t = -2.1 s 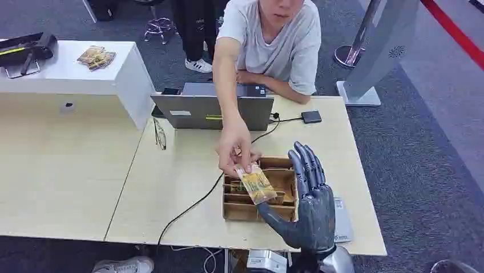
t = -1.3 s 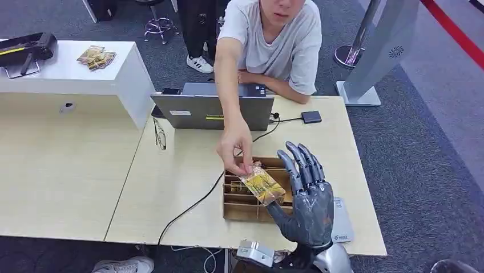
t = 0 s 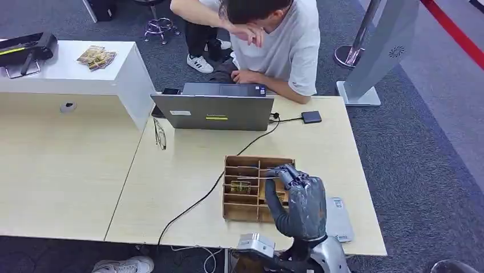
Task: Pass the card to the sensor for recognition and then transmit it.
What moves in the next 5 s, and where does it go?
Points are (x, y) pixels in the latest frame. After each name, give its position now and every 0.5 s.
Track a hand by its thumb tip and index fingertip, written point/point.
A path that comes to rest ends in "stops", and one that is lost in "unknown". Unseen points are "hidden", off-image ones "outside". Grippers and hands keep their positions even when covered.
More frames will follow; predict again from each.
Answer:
yellow printed card: (259, 178) (252, 196) (282, 206) (294, 208) (306, 210) (318, 212) (322, 213) (328, 213) (333, 214) stops
robot hand: (269, 181)/(267, 173) (265, 198)/(260, 189) (294, 207)/(290, 198) (305, 210)/(300, 201) (315, 213)/(311, 203) (325, 216)/(321, 205) (331, 216)/(328, 206) (337, 216)/(335, 206) (342, 216)/(340, 207) (344, 216)/(343, 207) (346, 216)/(345, 207)
human hand on the left: (256, 33)/(262, 44) outside outside outside outside outside (247, 56)/(252, 64) outside outside outside outside
human hand on the right: (236, 72)/(231, 75) (237, 72)/(233, 75) (237, 72)/(233, 76) (237, 73)/(233, 76) (237, 73)/(233, 77) (237, 73)/(233, 77) (244, 77)/(240, 82) (250, 77)/(246, 83) stops

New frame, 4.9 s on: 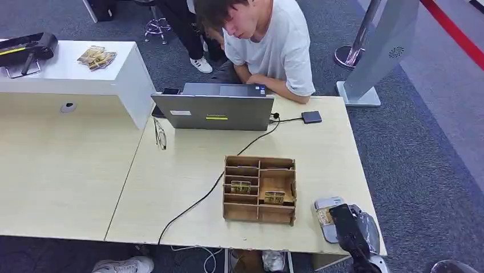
yellow printed card: (335, 214) (338, 214) (340, 213) (341, 211) (340, 208) (341, 204) (341, 201) (343, 194) (338, 187) (328, 182) (313, 176)
robot hand: (345, 216)/(344, 207) (349, 216)/(348, 207) (351, 214)/(352, 207) (351, 212)/(352, 205) (349, 210)/(351, 203) (348, 208)/(350, 200) (346, 205)/(349, 198) (347, 198)/(353, 191) (346, 192)/(349, 184) (338, 187)/(340, 179) (326, 179)/(325, 172)
human hand on the left: outside outside outside outside outside outside outside outside (253, 57)/(257, 62) (255, 62)/(259, 70) (266, 98)/(266, 112)

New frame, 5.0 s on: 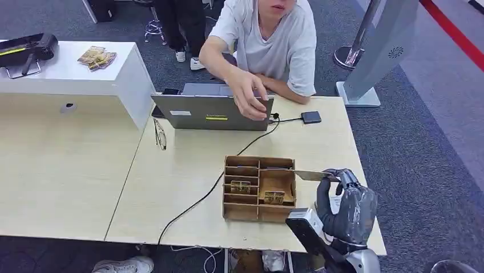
yellow printed card: (313, 176) (292, 170) (271, 163) (246, 157) (223, 73) (206, 64) hidden hidden hidden hidden hidden
robot hand: (326, 179)/(325, 172) (305, 172)/(304, 165) (283, 165)/(282, 158) (252, 173)/(260, 139) (229, 189)/(251, 135) (221, 208)/(248, 146) (224, 225)/(250, 157) (229, 236)/(252, 164) (236, 237)/(252, 166) (245, 237)/(249, 170) (246, 236)/(256, 170)
human hand on the left: (266, 98)/(266, 112) (266, 120)/(263, 134) (266, 143)/(259, 157) (239, 145)/(231, 152) (213, 67)/(214, 74) (204, 61)/(203, 69) (220, 68)/(220, 75) (234, 69)/(236, 75) (235, 63)/(236, 68) (217, 48)/(214, 55) outside
human hand on the right: (253, 76)/(248, 81) (251, 77)/(247, 82) (250, 78)/(245, 83) (250, 78)/(245, 83) (250, 78)/(246, 83) (241, 76)/(236, 80) (236, 72)/(229, 72) (235, 69)/(228, 68) (237, 69)/(230, 71) (229, 68)/(222, 73) (229, 68)/(223, 73)

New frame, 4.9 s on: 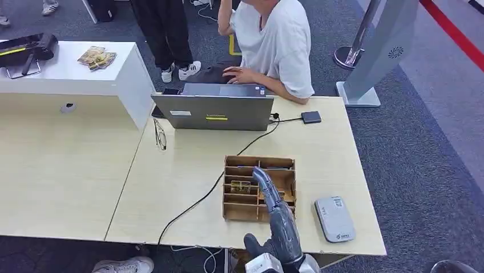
robot hand: (248, 237)/(255, 170) (239, 231)/(261, 170) (233, 226)/(265, 169) (241, 220)/(265, 168) (246, 211)/(266, 162) (252, 204)/(269, 157) (258, 199)/(273, 155) (266, 195)/(282, 151) (270, 188)/(282, 145) (272, 182)/(280, 140) (273, 179)/(279, 136)
human hand on the left: outside outside outside outside (197, 71)/(192, 75) (221, 81)/(217, 85) outside outside outside outside outside
human hand on the right: (229, 68)/(222, 73) (229, 68)/(223, 74) (229, 69)/(224, 75) (232, 70)/(227, 77) (238, 73)/(235, 79) (240, 73)/(237, 79) (242, 74)/(239, 79) (245, 76)/(242, 81) stops

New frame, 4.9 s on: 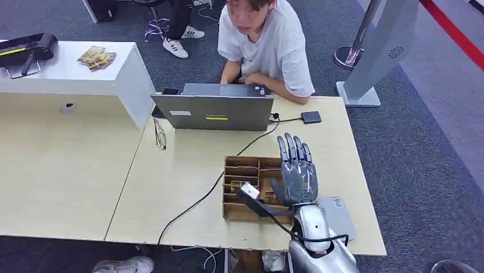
robot hand: (273, 179)/(279, 136) (273, 179)/(279, 137) (273, 177)/(279, 137) (273, 175)/(277, 144) (274, 174)/(275, 151) (274, 174)/(275, 157) (275, 174)/(276, 159) (275, 175)/(277, 161) stops

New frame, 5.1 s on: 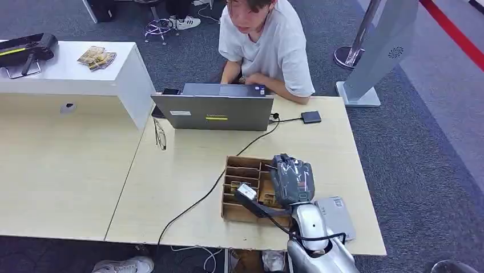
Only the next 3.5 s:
orange printed card: (276, 167) (278, 161) (278, 155) (264, 147) (253, 138) (253, 127) (254, 116) (257, 109)
robot hand: (273, 170)/(275, 162) (273, 163)/(274, 155) (272, 156)/(272, 149) (268, 154)/(267, 145) (265, 150)/(263, 140) (264, 137)/(262, 127) (265, 123)/(263, 113) (268, 115)/(265, 104)
human hand on the left: outside outside outside outside (243, 56)/(245, 64) (245, 64)/(244, 78) (247, 77)/(247, 95) (249, 89)/(253, 108)

